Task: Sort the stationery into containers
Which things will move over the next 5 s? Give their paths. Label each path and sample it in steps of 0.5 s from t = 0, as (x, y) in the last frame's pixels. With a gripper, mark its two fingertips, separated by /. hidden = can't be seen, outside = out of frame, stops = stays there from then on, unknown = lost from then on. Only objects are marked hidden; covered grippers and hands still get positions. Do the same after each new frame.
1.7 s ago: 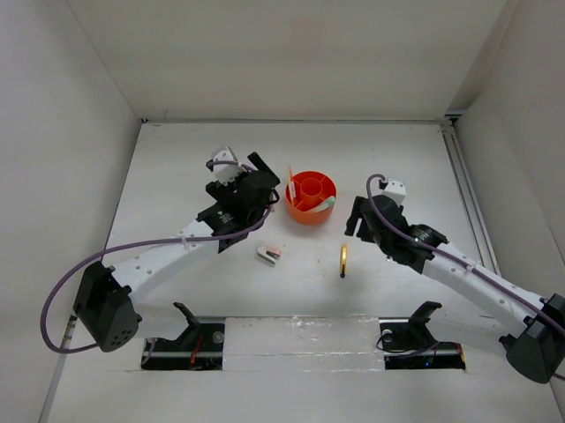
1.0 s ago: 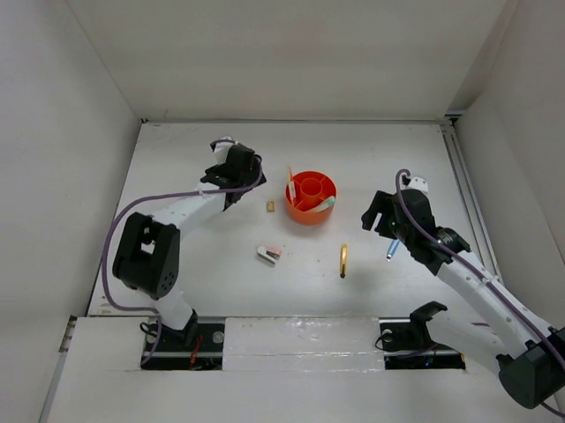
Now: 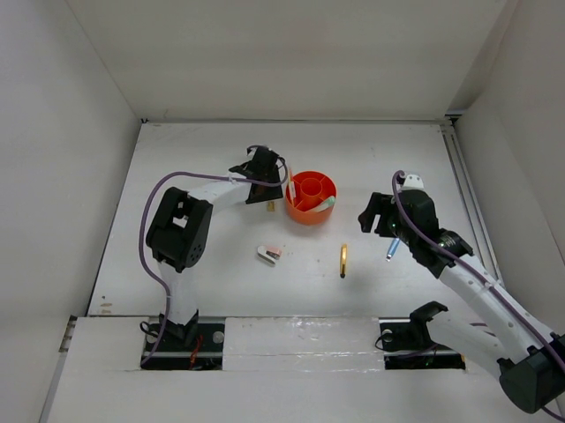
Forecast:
small tan eraser: (270, 206) (270, 206) (268, 207) (263, 208) (260, 210) (268, 178) (275, 181) hidden hidden (324, 161) (340, 168)
robot's left gripper: (259, 199)/(276, 197) (261, 203)/(274, 201) (265, 205)/(276, 204) (267, 205)/(271, 205) (257, 196)/(260, 195) (262, 171)/(266, 169) (274, 179)/(277, 177) (276, 176)/(279, 174) (273, 182)/(290, 169) (265, 172)/(289, 156) (259, 174)/(285, 160)
robot's right gripper: (360, 216)/(383, 218) (358, 216)/(381, 218) (357, 216)/(379, 217) (357, 216)/(379, 217) (347, 214)/(367, 213) (300, 217)/(315, 209) (273, 190)/(286, 184) (275, 181)/(278, 180) (278, 179)/(281, 178) (331, 160)/(334, 160) (340, 175)/(342, 175)

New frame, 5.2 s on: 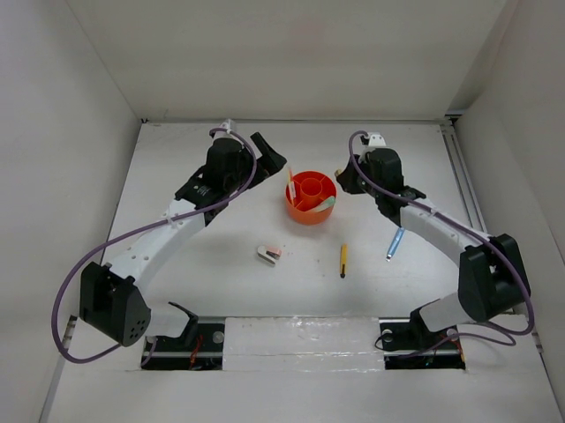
small tan eraser: (338, 174) (332, 180) hidden (323, 196) hidden hidden hidden hidden hidden (323, 196) (323, 196)
robot's left gripper: (259, 175)/(285, 160) (258, 177)/(285, 163) (258, 178)/(284, 164) (255, 182)/(282, 167) (239, 222)/(263, 201) (244, 256)/(264, 231) (259, 262)/(280, 238) (259, 268)/(279, 244) (249, 258)/(269, 233) (205, 232)/(222, 203) (207, 223)/(230, 200)
robot's right gripper: (338, 177)/(341, 177) (332, 183)/(335, 183) (327, 188)/(333, 187) (326, 184)/(338, 183) (312, 190)/(328, 183) (311, 193)/(327, 185) (313, 194)/(329, 185) (313, 198)/(329, 188) (298, 215)/(314, 201) (277, 254)/(294, 232) (265, 258)/(281, 237)

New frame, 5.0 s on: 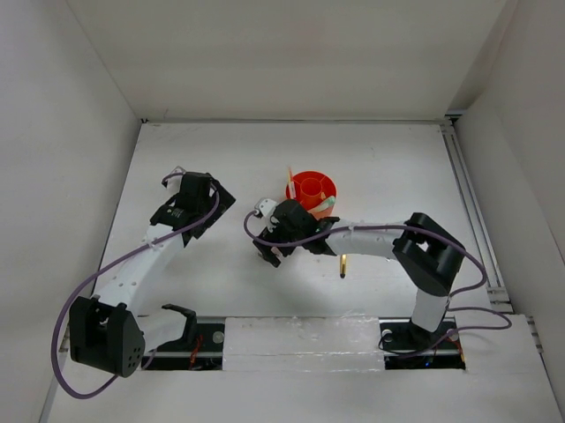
pink and white stapler: (269, 255) (269, 255) hidden hidden hidden hidden (276, 181) (293, 147) (304, 151) (309, 159) (312, 167)
robot's left gripper: (206, 223)/(230, 200) (208, 221)/(232, 200) (212, 221)/(237, 200) (252, 216)/(271, 200) (266, 210)/(276, 201) (273, 206)/(277, 203) (270, 174)/(275, 173) (292, 138)/(296, 141) (304, 145)/(307, 149) (314, 156)/(316, 160) (311, 164)/(314, 167)
robot's right gripper: (264, 258)/(280, 237) (266, 265)/(278, 247) (274, 256)/(279, 250) (276, 224)/(283, 219) (274, 217)/(282, 212) (273, 213)/(281, 209) (284, 204)/(309, 192) (316, 209)/(342, 197) (329, 212)/(355, 200) stops

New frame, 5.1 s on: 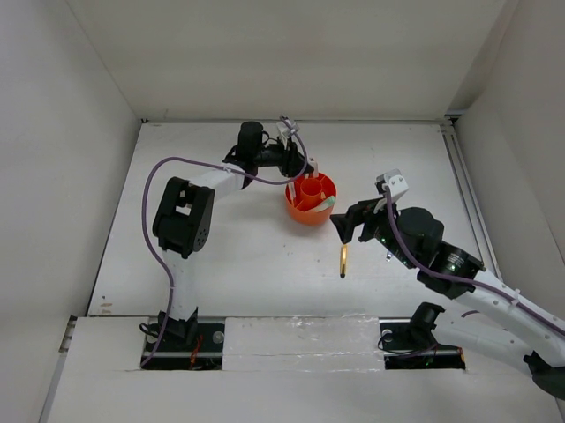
yellow utility knife: (343, 261) (343, 261) (343, 261) (343, 261) (343, 261) (343, 261) (343, 261) hidden hidden (321, 217) (309, 208)
robot's left gripper: (311, 164)/(313, 168) (311, 164)/(313, 168) (309, 162)/(313, 168) (314, 158)/(321, 169) (285, 131)/(310, 141) (226, 143)/(254, 135) (225, 164)/(252, 153) (224, 165)/(252, 153) (252, 167)/(276, 160) (284, 184)/(292, 192) (299, 205)/(300, 209)
robot's right gripper: (332, 214)/(358, 202) (332, 214)/(358, 202) (332, 214)/(358, 201) (329, 215)/(357, 202) (337, 211)/(369, 207) (337, 228)/(368, 231) (335, 262)/(356, 263) (339, 268)/(339, 268) (331, 256)/(332, 255) (325, 227)/(326, 226) (312, 217)/(314, 216)

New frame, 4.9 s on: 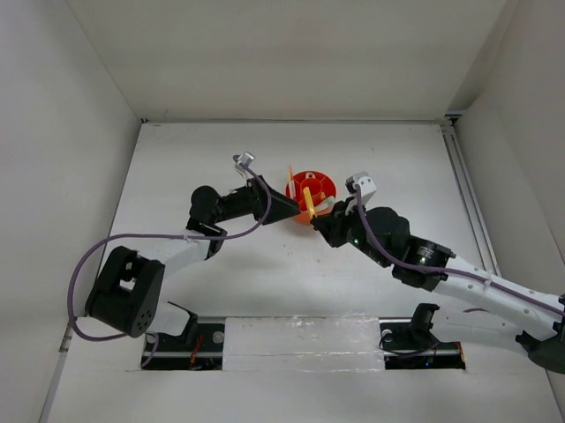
yellow utility knife: (310, 208) (303, 208) (295, 211) (296, 207) (307, 182) (319, 167) hidden hidden hidden (305, 189) (305, 189)
robot's left gripper: (298, 202)/(300, 209) (298, 210)/(299, 210) (299, 198)/(302, 214) (302, 200)/(302, 201) (316, 165)/(316, 167) (327, 156)/(328, 157) (323, 159)/(324, 160) (316, 163)/(323, 168) (316, 143)/(339, 161) (296, 136)/(327, 147) (293, 145)/(325, 154)
robot's right gripper: (314, 218)/(315, 217) (307, 217)/(308, 217) (299, 221)/(300, 221) (296, 221)/(297, 220) (321, 214)/(349, 206) (344, 224)/(372, 218) (339, 227)/(368, 221) (339, 226)/(368, 222) (357, 222)/(387, 231) (383, 228)/(409, 245) (386, 238)/(406, 249)

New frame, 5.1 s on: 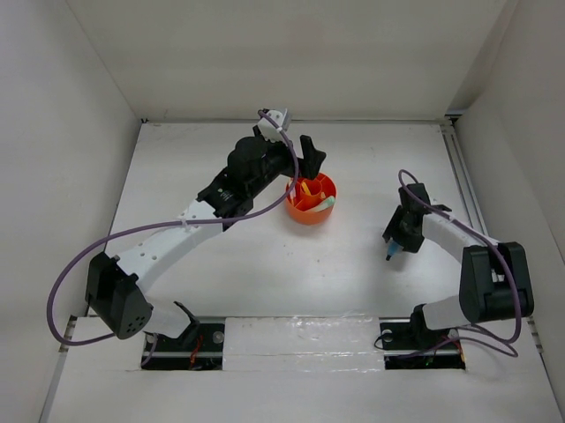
blue utility knife: (396, 241) (396, 241) (364, 218) (345, 206) (337, 200) (328, 185) (321, 178) (314, 176) hidden (312, 182) (311, 182)
robot's left gripper: (293, 144)/(325, 154) (294, 148)/(325, 157) (324, 161)/(345, 172) (333, 168)/(353, 181) (341, 174)/(351, 180) (340, 170)/(342, 171) (324, 146)/(326, 147) (314, 147)/(317, 148) (305, 160)/(319, 166) (282, 124)/(317, 132) (212, 158)/(244, 138)
robot's right gripper: (388, 241)/(404, 249) (394, 243)/(397, 244) (361, 218)/(365, 218) (347, 205)/(350, 205) (335, 204)/(338, 204) (332, 201)/(358, 196) (347, 220)/(373, 216) (350, 222)/(375, 218) (349, 223)/(375, 218) (349, 220)/(376, 216) (375, 201)/(407, 198)

